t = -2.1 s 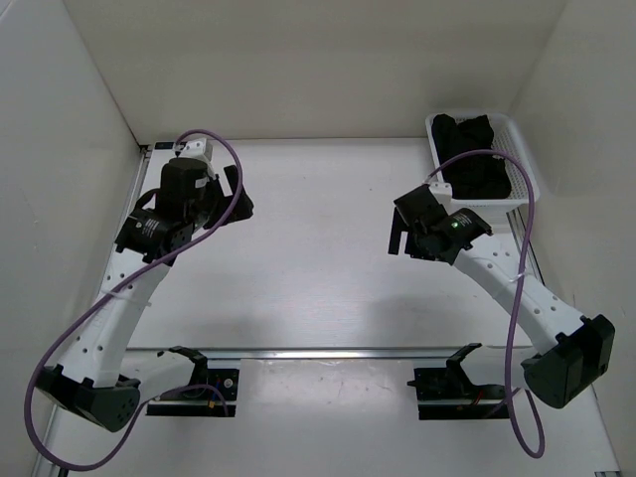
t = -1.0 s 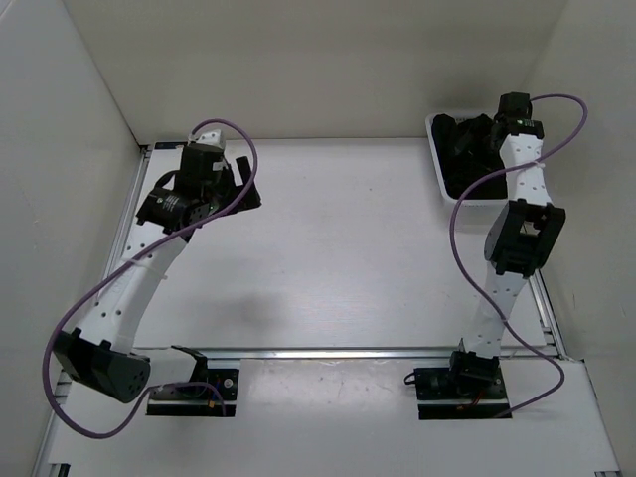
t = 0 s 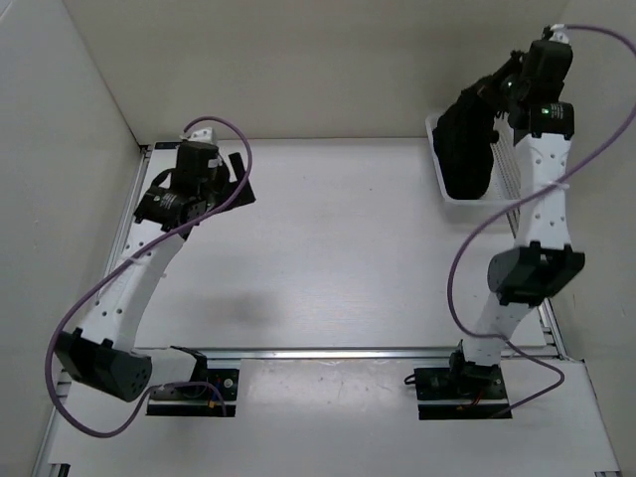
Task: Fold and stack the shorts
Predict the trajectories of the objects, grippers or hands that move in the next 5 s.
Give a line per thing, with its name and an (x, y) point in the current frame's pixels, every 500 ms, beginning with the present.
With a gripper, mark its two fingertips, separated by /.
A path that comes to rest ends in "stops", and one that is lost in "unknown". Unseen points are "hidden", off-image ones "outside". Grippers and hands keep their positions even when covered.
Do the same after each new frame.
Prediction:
black shorts: (468, 139) (375, 183) (328, 258) (330, 257) (330, 254) (323, 195) (330, 175) (334, 241) (334, 241) (334, 240) (336, 231)
robot's left gripper: (216, 201)/(250, 191) (162, 182)/(197, 164) (203, 230)/(234, 217) (248, 258)/(278, 250) (286, 252)/(286, 252) (260, 182)/(260, 182) (213, 171)/(213, 171) (226, 276)/(238, 267) (231, 296)/(255, 280) (251, 277)/(251, 277) (242, 239)/(242, 239)
robot's right gripper: (478, 85)/(478, 85) (405, 79)/(405, 79) (371, 195)/(391, 202) (383, 225)/(412, 238) (378, 247)/(382, 249) (372, 162)/(372, 162) (397, 165)/(398, 166) (406, 291)/(424, 300) (401, 289)/(417, 308) (400, 284)/(404, 291) (417, 238)/(417, 238)

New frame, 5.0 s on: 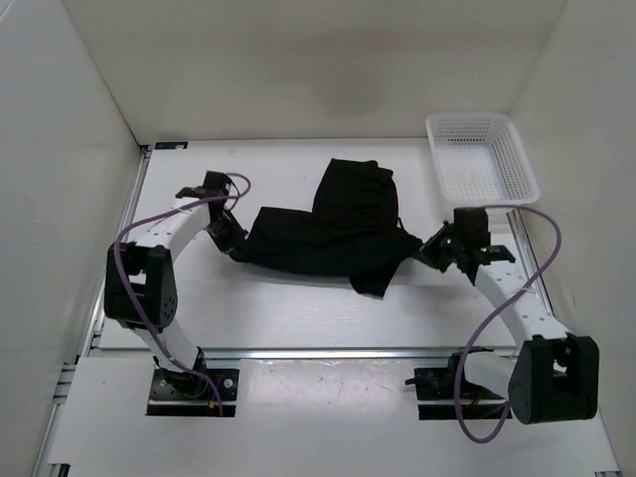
black shorts: (336, 230) (340, 243) (340, 253) (338, 256) (338, 257) (338, 257) (336, 256) (336, 256) (336, 253) (338, 231) (318, 207)
robot's left gripper: (245, 254)/(245, 254) (235, 252)/(235, 252) (240, 280)/(240, 280) (241, 281)/(241, 281) (241, 279)/(241, 279) (240, 279)/(240, 279) (239, 279)/(239, 279) (239, 277)/(239, 277) (238, 277)/(238, 277) (229, 242)/(229, 242) (162, 151)/(162, 151)
robot's right gripper: (413, 252)/(413, 252) (425, 282)/(425, 282) (403, 300)/(418, 319) (401, 304)/(412, 321) (401, 298)/(411, 314) (402, 302)/(411, 318) (392, 303)/(399, 313) (394, 308)/(409, 330) (384, 309)/(387, 313) (411, 278)/(411, 278) (429, 180)/(429, 180)

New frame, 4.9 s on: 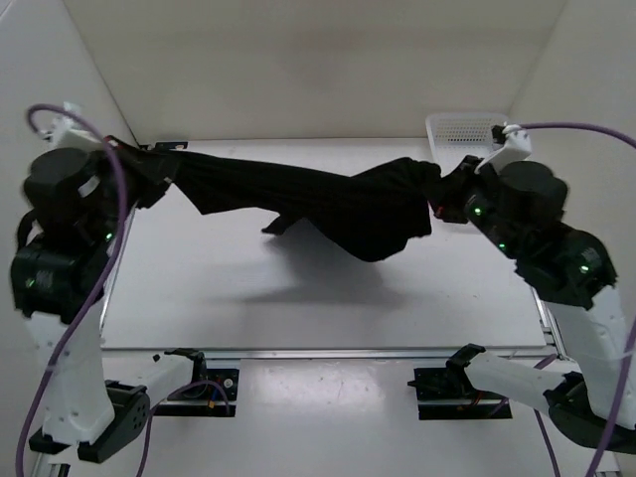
black shorts: (323, 200) (291, 252) (317, 262) (318, 244) (313, 224) (318, 232) (318, 233) (318, 233) (314, 228) stops
robot's left gripper: (176, 155)/(176, 155) (97, 173)/(97, 173) (211, 152)/(211, 152) (227, 163)/(227, 163) (217, 151)/(217, 151) (193, 176)/(212, 159) (247, 273)/(269, 262) (264, 291)/(264, 291) (222, 226)/(223, 226) (216, 246)/(230, 239) (244, 294)/(264, 284)
robot's right gripper: (425, 184)/(425, 184) (467, 197)/(467, 197) (413, 200)/(413, 200) (389, 186)/(389, 186) (375, 161)/(378, 162) (374, 168)/(399, 178) (384, 223)/(405, 232) (385, 237)/(386, 237) (387, 240)/(387, 240) (391, 254)/(402, 258) (394, 248)/(410, 259)

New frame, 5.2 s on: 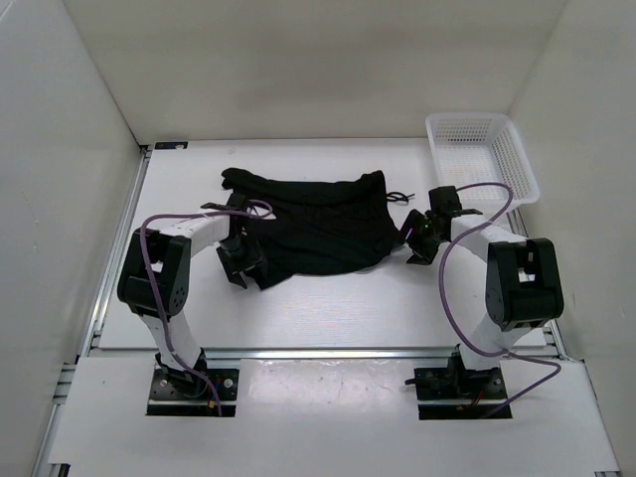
black shorts: (311, 225) (311, 225) (311, 225) (311, 224) (305, 212) (309, 228) (317, 251) (318, 257) (319, 255) (325, 247) (323, 268)
robot's left gripper: (246, 286)/(264, 277) (243, 281)/(258, 272) (244, 282)/(258, 274) (252, 275)/(252, 275) (239, 243)/(239, 243) (199, 200)/(199, 200) (219, 309)/(228, 300) (229, 329)/(242, 315) (241, 301)/(241, 301) (231, 293)/(231, 293) (225, 245)/(240, 233)
robot's right gripper: (390, 247)/(407, 260) (390, 247)/(399, 254) (390, 246)/(400, 254) (386, 238)/(402, 251) (389, 222)/(389, 222) (398, 197)/(398, 197) (397, 274)/(419, 289) (397, 281)/(417, 297) (404, 284)/(404, 284) (414, 291)/(417, 293) (423, 264)/(429, 267)

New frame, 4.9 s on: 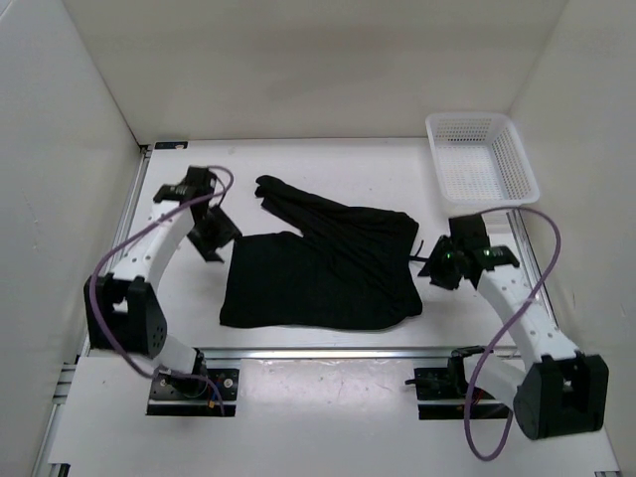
black shorts: (323, 268) (323, 268) (323, 268) (323, 268) (322, 260) (319, 255) stops
robot's left gripper: (223, 261)/(240, 248) (245, 199)/(263, 191) (254, 192)/(276, 185) (274, 182)/(274, 182) (245, 165)/(245, 165) (233, 182)/(233, 182) (220, 189)/(236, 182) (230, 211)/(243, 206) (241, 230)/(252, 226) (249, 222)/(249, 222) (243, 226)/(243, 226)
robot's right gripper: (420, 274)/(431, 281) (403, 221)/(424, 227) (402, 214)/(404, 215) (402, 212)/(402, 212) (401, 202)/(401, 202) (401, 202)/(401, 202) (383, 175)/(405, 179) (379, 198)/(402, 202) (380, 201)/(403, 203) (377, 196)/(402, 198) (389, 203)/(389, 203)

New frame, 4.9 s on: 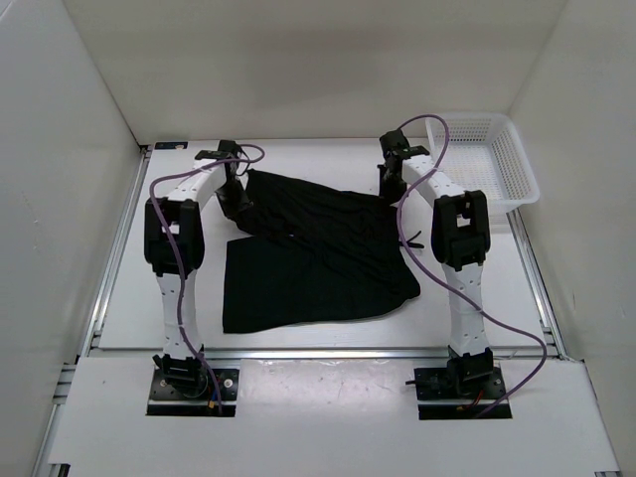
robot's left gripper: (245, 225)/(245, 225) (236, 242)/(236, 242) (215, 239)/(217, 238) (217, 208)/(231, 202) (230, 198)/(248, 190) (248, 189)/(259, 183) (252, 178)/(252, 178) (243, 169)/(243, 169) (226, 175)/(244, 162) (198, 213)/(212, 201) (227, 326)/(245, 313)
robot's right gripper: (388, 204)/(388, 204) (389, 203)/(389, 203) (387, 197)/(389, 197) (375, 186)/(391, 187) (372, 183)/(395, 184) (375, 196)/(390, 196) (385, 193)/(385, 193) (389, 179)/(389, 179) (376, 174)/(397, 177) (388, 210)/(389, 210) (398, 271)/(410, 276)

